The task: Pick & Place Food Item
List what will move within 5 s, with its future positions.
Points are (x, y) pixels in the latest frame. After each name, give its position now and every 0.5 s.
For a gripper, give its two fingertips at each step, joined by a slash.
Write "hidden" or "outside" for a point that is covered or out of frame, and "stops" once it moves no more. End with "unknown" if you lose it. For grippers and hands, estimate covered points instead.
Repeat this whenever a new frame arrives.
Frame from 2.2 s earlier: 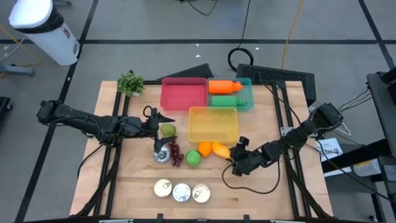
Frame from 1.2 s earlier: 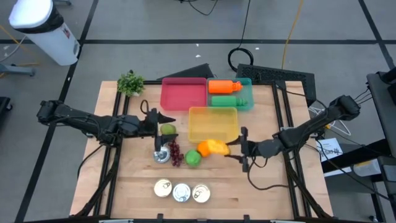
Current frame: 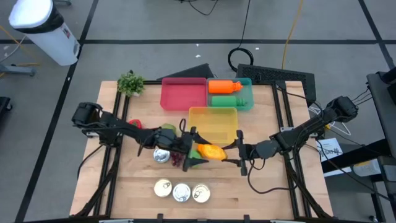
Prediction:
yellow-orange mango: (214, 152) (214, 152) (213, 149) (195, 114) (182, 95) (175, 92) (175, 100) stops
robot's left gripper: (212, 145)/(209, 161) (213, 147)/(211, 157) (211, 143)/(211, 152) (191, 108)/(194, 115) (178, 91)/(183, 96) (171, 87)/(179, 92) (175, 91)/(185, 100) (155, 108)/(164, 116) (133, 118)/(145, 124) (131, 120)/(144, 125) (129, 119)/(139, 128)
robot's right gripper: (221, 159)/(221, 150) (222, 159)/(221, 150) (225, 158)/(224, 147) (230, 156)/(230, 146) stops

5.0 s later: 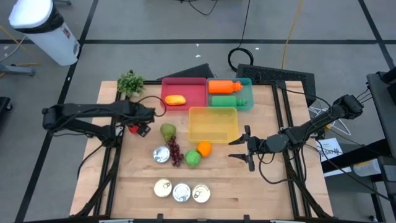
red bell pepper: (135, 126) (134, 126) (135, 127) (136, 127) (137, 127) (145, 122) (154, 113) (161, 97) (167, 85) (170, 85) (174, 86)
robot's left gripper: (129, 119)/(139, 128) (129, 121)/(138, 131) (127, 122)/(136, 131) (130, 123)/(138, 132) (136, 124)/(144, 132) (142, 119)/(149, 125) (155, 110)/(162, 117) (163, 91)/(170, 98) (160, 82)/(169, 87) (164, 83)/(174, 88) (163, 83)/(175, 89)

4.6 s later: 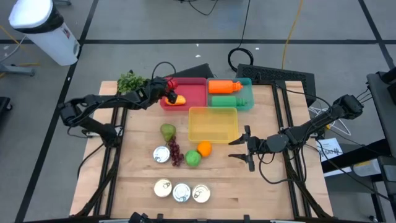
green apple: (193, 158) (193, 158) (193, 158) (193, 158) (193, 158) (193, 158) (193, 158) (193, 158) (193, 158) (192, 154) (189, 149)
robot's left gripper: (164, 82)/(174, 88) (164, 83)/(175, 90) (172, 96)/(178, 106) (169, 112)/(172, 124) (169, 121)/(171, 130) (164, 132)/(168, 141) (175, 147)/(173, 158) (192, 171)/(188, 184) (194, 194)/(189, 201) (194, 188)/(192, 191) (192, 165)/(192, 166)
robot's right gripper: (229, 154)/(228, 145) (229, 154)/(228, 145) (229, 154)/(228, 145) (229, 153)/(228, 144) (215, 158)/(215, 148) (215, 160)/(214, 151) (214, 177)/(211, 167) (213, 172)/(211, 163) (214, 172)/(211, 163) (213, 172)/(211, 162) (212, 174)/(211, 165)

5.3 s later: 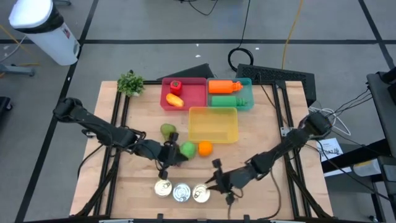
tin can with blue label: (201, 193) (201, 193) (205, 184) (207, 180) (208, 179) (209, 178) (210, 178) (217, 182) stops
robot's left gripper: (189, 159)/(189, 159) (186, 159)/(186, 159) (181, 165)/(180, 166) (180, 168)/(180, 168) (181, 168)/(181, 169) (182, 168)/(182, 169) (183, 164)/(182, 167) (183, 162)/(183, 167) (184, 162)/(182, 173) stops
robot's right gripper: (206, 188)/(204, 184) (205, 187)/(205, 187) (207, 176)/(207, 176) (206, 169)/(206, 169) (210, 179)/(210, 179) (216, 179)/(216, 179) (220, 178)/(220, 178) (220, 178)/(220, 178) (221, 170)/(221, 170) (202, 187)/(202, 183) (205, 213)/(204, 195)

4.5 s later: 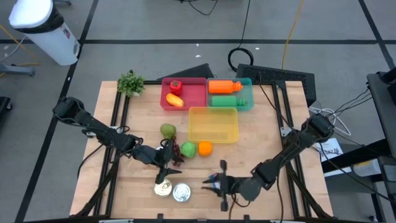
tin can with blue label: (216, 181) (216, 181) (216, 181) (216, 181) (213, 178) (209, 169) (210, 153) (220, 125) (222, 121) stops
robot's right gripper: (202, 187)/(202, 183) (205, 213)/(204, 195) (216, 193)/(221, 182) (214, 190)/(220, 180) (211, 187)/(217, 177) (208, 178)/(212, 171) (208, 158)/(212, 150) (220, 129)/(225, 122) (229, 124)/(233, 118) (224, 129)/(229, 121) (221, 131)/(227, 122)

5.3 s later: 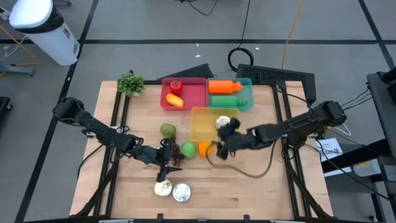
green apple: (188, 150) (188, 150) (185, 144) (182, 138) (182, 134) stops
orange fruit: (205, 148) (205, 148) (198, 151) (192, 155) (189, 169) (184, 173) (183, 171) (183, 173) hidden hidden hidden
robot's left gripper: (184, 159)/(183, 170) (186, 159)/(184, 170) (186, 159)/(184, 170) (186, 159)/(185, 170) (186, 159)/(185, 170) (185, 161)/(183, 172) (181, 163)/(179, 178) (186, 167)/(185, 183) (183, 161)/(182, 175) stops
robot's right gripper: (212, 141)/(216, 131) (206, 155)/(208, 145) (202, 153)/(204, 143) (201, 156)/(202, 149) (198, 156)/(198, 153) (191, 182)/(189, 173) (191, 182)/(188, 167) (193, 180)/(190, 165) stops

